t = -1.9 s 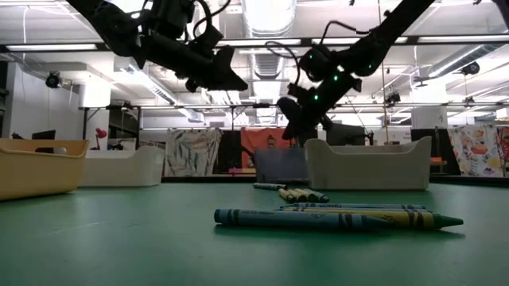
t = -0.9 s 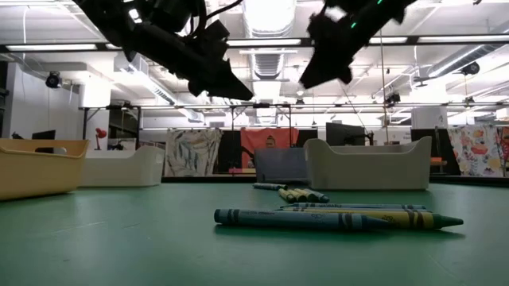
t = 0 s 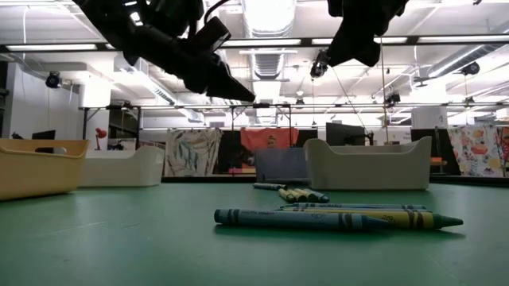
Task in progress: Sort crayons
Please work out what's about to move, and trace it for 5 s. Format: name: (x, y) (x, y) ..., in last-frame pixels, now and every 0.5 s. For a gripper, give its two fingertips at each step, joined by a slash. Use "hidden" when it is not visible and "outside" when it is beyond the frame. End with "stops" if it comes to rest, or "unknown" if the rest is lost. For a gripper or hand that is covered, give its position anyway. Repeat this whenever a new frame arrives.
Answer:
crayon with grey-blue wrapper: (270, 187) (270, 187) (270, 187) (270, 187) (269, 187) (267, 187) (265, 187) (265, 187) (265, 187) (258, 187) (227, 171)
robot's left gripper: (252, 97)/(251, 98) (253, 109)/(253, 109) (271, 157)/(270, 163) (262, 178)/(260, 185) (258, 185)/(255, 191) (252, 186)/(248, 192) (250, 177)/(243, 182) (263, 167)/(257, 173) (262, 181)/(257, 187) (254, 189)/(250, 192) (245, 195)/(245, 196)
robot's right gripper: (328, 56)/(329, 64) (329, 58)/(330, 65) (329, 58)/(330, 64) (328, 58)/(329, 64) (328, 57)/(329, 64) (328, 58)/(328, 63) (327, 57)/(327, 62) (325, 56)/(325, 61) (322, 64)/(323, 69) stops

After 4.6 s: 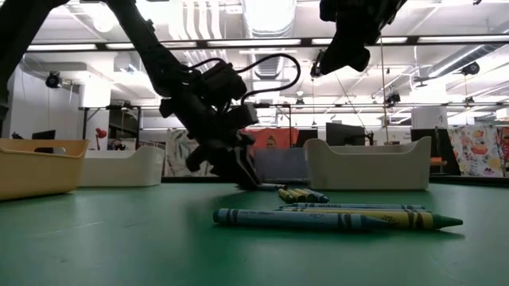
crayon with grey-blue wrapper: (257, 188) (220, 167) (183, 146) (146, 125) hidden hidden hidden hidden hidden hidden hidden
robot's left gripper: (252, 190)/(249, 192) (245, 193)/(245, 193) (218, 122)/(218, 122) (147, 126)/(147, 126) (105, 159)/(105, 159) (104, 169)/(103, 170) (110, 156)/(110, 157) (169, 110)/(170, 109) (216, 29)/(217, 26) outside outside
robot's right gripper: (322, 67)/(322, 72) (322, 67)/(322, 72) (322, 67)/(322, 72) (322, 67)/(322, 72) (322, 67)/(322, 72) (322, 67)/(322, 72) (321, 66)/(321, 71) (312, 57)/(313, 63) (322, 36)/(322, 45) (318, 79)/(319, 87) (301, 107)/(301, 113)

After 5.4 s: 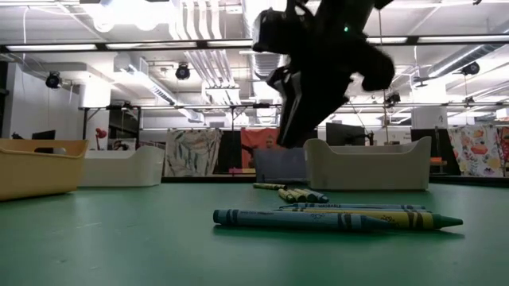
green crayon with yellowish wrapper: (286, 195) (286, 195) (286, 195) (286, 195) (286, 195) (285, 195) (259, 195) (243, 194) (243, 194) (241, 166) (239, 138)
robot's right gripper: (289, 146)/(285, 145) (283, 172)/(277, 169) (287, 185)/(280, 181) (287, 185)/(279, 181) (288, 187)/(280, 182) (288, 192)/(280, 187) (281, 193)/(273, 189) (264, 177)/(257, 173) (262, 176)/(249, 170) (241, 209)/(230, 201) (237, 209)/(236, 209)

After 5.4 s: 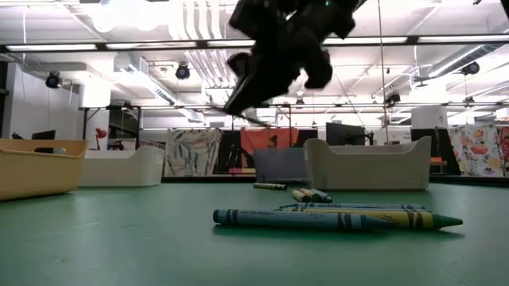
green crayon with yellowish wrapper: (238, 116) (279, 77) (324, 121) (365, 140) (369, 149) hidden hidden hidden hidden hidden hidden
robot's left gripper: outside outside (203, 32)/(205, 31) (206, 41)/(207, 41) (208, 45)/(210, 44) (213, 31)/(214, 28) (229, 3)/outside (88, 6)/outside outside outside outside
robot's right gripper: (227, 115)/(227, 115) (270, 75)/(270, 75) (302, 117)/(303, 117) (357, 148)/(357, 148) (343, 155)/(343, 156) (339, 140)/(339, 143) (331, 76)/(330, 80) (340, 59)/(338, 63) (347, 62)/(343, 66) (356, 70)/(352, 74) (359, 77)/(355, 80)

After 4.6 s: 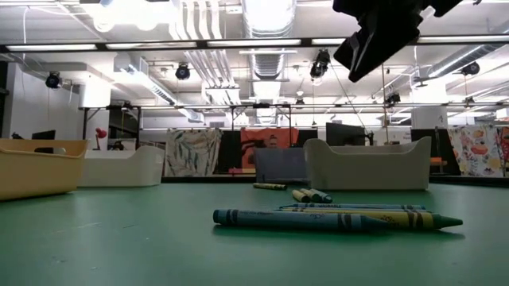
dark crayon: hidden hidden hidden hidden hidden hidden (230, 0) (233, 3) (235, 7) (239, 24) (272, 72)
robot's left gripper: outside outside outside outside outside outside outside outside (239, 0)/(239, 0) (238, 15)/(241, 12) (215, 26)/(221, 23)
robot's right gripper: (357, 74)/(353, 77) (358, 77)/(355, 80) (354, 74)/(351, 78) (346, 69)/(343, 73) (330, 24)/(325, 29) (323, 7)/(317, 12) (286, 3)/(284, 6) outside outside/(239, 1) (239, 3)/(239, 3) (269, 76)/(269, 76)

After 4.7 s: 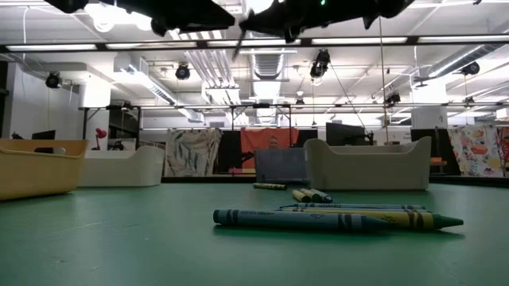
dark crayon: (243, 35) (291, 96) (320, 133) hidden hidden hidden hidden hidden hidden hidden hidden
robot's left gripper: (227, 24)/(232, 21) (217, 29)/(223, 27) (217, 31)/(224, 27) (219, 27)/(225, 21) (191, 41)/(196, 32) outside outside outside outside outside outside
robot's right gripper: (241, 23)/(241, 23) (298, 108)/(298, 108) (313, 126)/(317, 127) (305, 115)/(310, 117) (291, 86)/(293, 89) (289, 83)/(291, 85) (288, 80)/(290, 83) (287, 79)/(289, 82) stops

